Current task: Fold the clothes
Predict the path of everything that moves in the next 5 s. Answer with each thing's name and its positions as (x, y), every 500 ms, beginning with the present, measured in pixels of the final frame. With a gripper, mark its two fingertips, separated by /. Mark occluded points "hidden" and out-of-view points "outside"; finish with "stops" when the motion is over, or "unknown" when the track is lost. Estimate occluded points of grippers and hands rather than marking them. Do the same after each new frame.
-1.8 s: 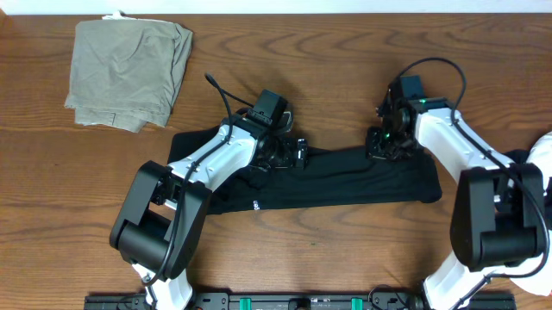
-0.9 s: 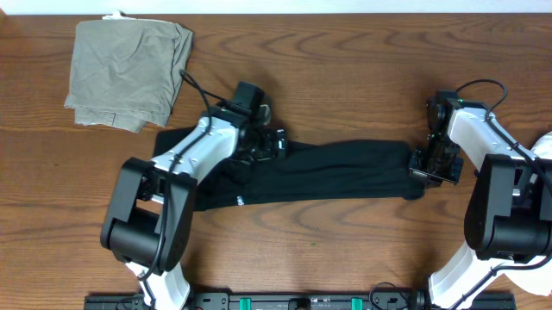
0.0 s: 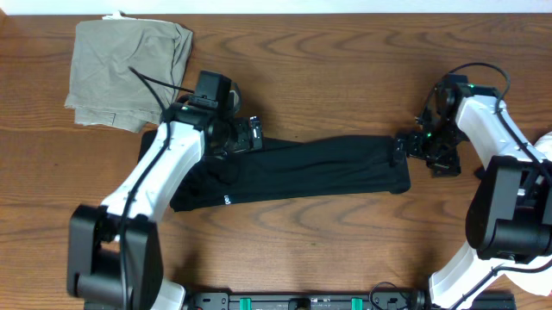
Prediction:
black garment with white logo: (267, 170) (267, 170) (267, 170) (267, 170) (266, 170) (266, 170) (282, 169) (311, 167) (315, 166) (302, 166) (297, 166)
robot's right gripper: (393, 164)/(432, 175) (397, 155)/(429, 167) (394, 160)/(424, 172) (392, 155)/(419, 167) (373, 155)/(395, 165) (375, 169)/(381, 172) (387, 172)/(387, 172) (442, 162)/(442, 162) (425, 158)/(425, 158) (385, 160)/(385, 160) (345, 167)/(377, 165)

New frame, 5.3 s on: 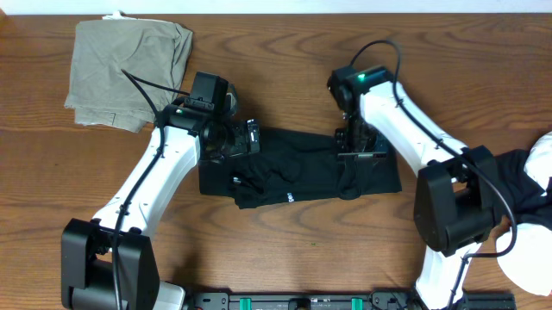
robot's left gripper: (222, 151)/(260, 143) (222, 151)/(260, 143) (222, 151)/(260, 143) (222, 151)/(260, 143) (222, 151)/(260, 143) (222, 152)/(260, 143) (221, 153)/(259, 145) (222, 152)/(260, 144) (222, 152)/(260, 144) (203, 152)/(240, 140) (177, 158)/(213, 144)
robot's right gripper: (348, 164)/(375, 164) (346, 145)/(372, 147) (346, 172)/(363, 171) (351, 171)/(351, 171) (341, 157)/(341, 157) (334, 160)/(339, 160) (359, 149)/(359, 149) (351, 160)/(352, 161) (351, 160)/(352, 160) (374, 141)/(419, 148) (376, 154)/(419, 161)

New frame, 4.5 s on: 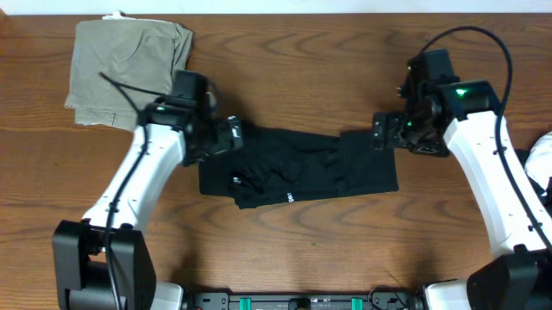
black garment with white logo: (297, 166) (297, 166) (297, 166) (297, 166) (298, 165) (299, 165) (303, 165) (304, 165) (299, 164) (255, 164) (247, 160)
robot's left gripper: (203, 152)/(240, 140) (177, 158)/(213, 144) (194, 167)/(226, 154) (204, 164)/(231, 152) (223, 167)/(242, 152) (225, 176)/(244, 159) (239, 171)/(262, 158) (244, 170)/(244, 169) (233, 170)/(234, 170) (185, 165)/(186, 164) (179, 148)/(180, 148)
robot's right gripper: (374, 141)/(419, 148) (376, 154)/(419, 161) stops

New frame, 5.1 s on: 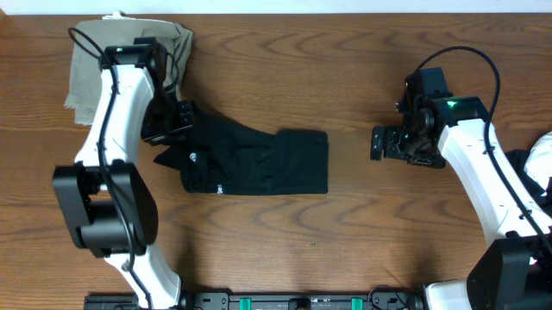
black garment with white logo: (246, 159) (265, 160) (279, 161) (284, 160) (283, 160) (282, 161) (283, 162) stops
robot's left gripper: (183, 144)/(184, 144) (233, 147)/(233, 147) (252, 145)/(253, 145) (275, 141)/(276, 141) (274, 144)/(275, 144) (282, 147)/(283, 147) (283, 149)/(309, 153) (297, 130)/(327, 135) (189, 110)/(240, 104) (141, 152)/(181, 129) (134, 174)/(170, 146)
robot's right gripper: (374, 153)/(417, 159) (374, 153)/(417, 160) (372, 166)/(414, 173) (368, 172)/(408, 179) (368, 175)/(408, 182) (368, 175)/(408, 182) (367, 176)/(408, 183) (364, 176)/(404, 183) (350, 146)/(378, 152) (283, 123)/(283, 123) (265, 154)/(265, 154)

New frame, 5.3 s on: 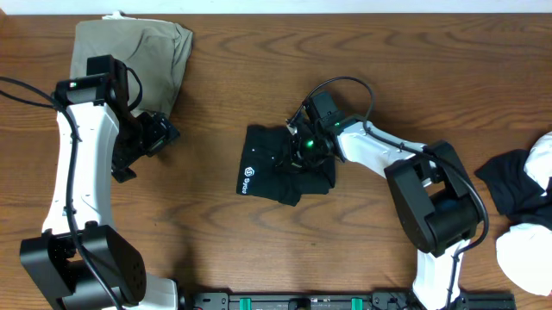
robot's right gripper: (275, 168)/(275, 168) (277, 144)/(287, 145) (271, 172)/(279, 173) (274, 184)/(277, 184) (275, 136)/(275, 136) (269, 130)/(269, 130) (268, 140)/(268, 140) (268, 122)/(268, 122) (251, 180)/(251, 180) (252, 182)/(252, 182) (282, 164)/(282, 164)

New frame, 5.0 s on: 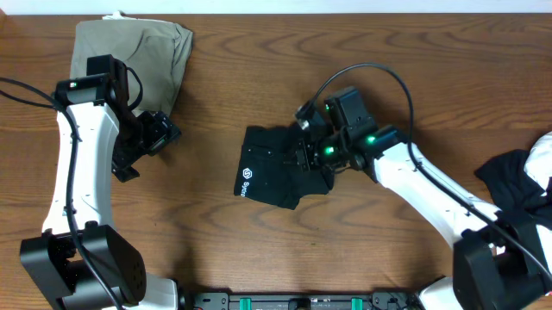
robot's left gripper: (138, 172)/(174, 144) (138, 172)/(174, 144) (138, 172)/(174, 144) (138, 172)/(174, 144) (138, 172)/(174, 144) (138, 171)/(174, 144) (176, 159)/(210, 141) (211, 157)/(244, 148) (217, 159)/(249, 154) (229, 160)/(257, 157) (244, 158)/(266, 151)
robot's right gripper: (282, 164)/(282, 164) (303, 187)/(303, 187) (296, 169)/(296, 169) (298, 130)/(298, 130) (288, 130)/(288, 130) (283, 133)/(283, 133) (297, 97)/(310, 103) (350, 134)/(388, 147) (356, 157)/(397, 165) (355, 161)/(396, 167) (354, 162)/(395, 167)

